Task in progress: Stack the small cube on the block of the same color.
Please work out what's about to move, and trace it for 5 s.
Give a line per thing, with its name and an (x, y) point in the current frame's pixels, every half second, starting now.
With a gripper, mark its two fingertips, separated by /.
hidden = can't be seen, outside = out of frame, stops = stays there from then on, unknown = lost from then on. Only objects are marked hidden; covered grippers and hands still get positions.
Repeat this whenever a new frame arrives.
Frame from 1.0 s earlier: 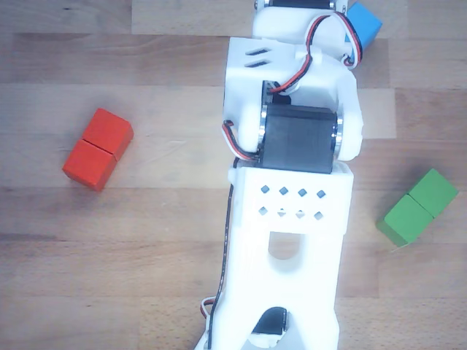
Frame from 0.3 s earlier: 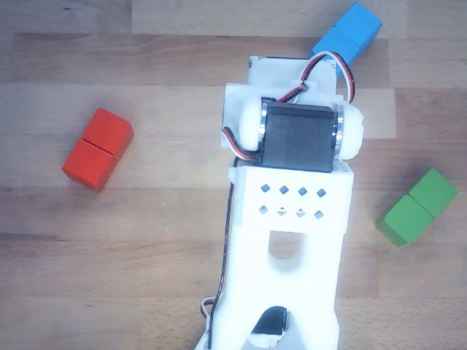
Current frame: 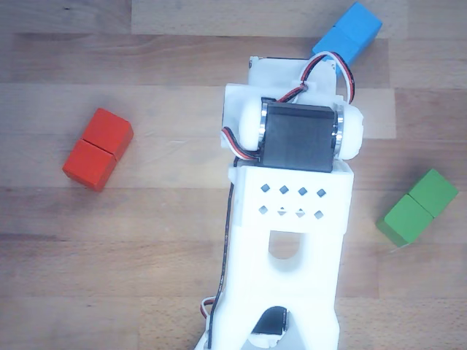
white robot gripper: (287, 134)/(287, 122) (284, 158)/(285, 147) (281, 182)/(282, 171) (282, 162)/(282, 150) (274, 164)/(273, 152) (260, 168)/(258, 156) (242, 170)/(239, 159) (225, 173)/(221, 161) (265, 166)/(263, 154) (258, 147)/(256, 136) (269, 184)/(269, 172)

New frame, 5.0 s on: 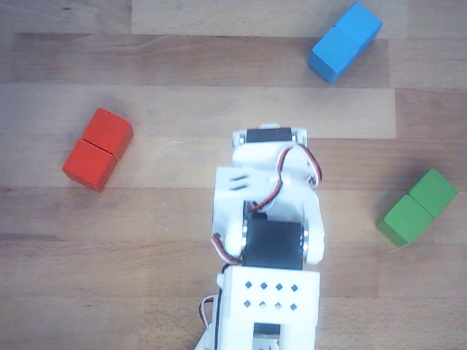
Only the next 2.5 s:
white robot gripper: (269, 184)/(269, 172) (266, 217)/(266, 206) (266, 221)/(266, 209) stops

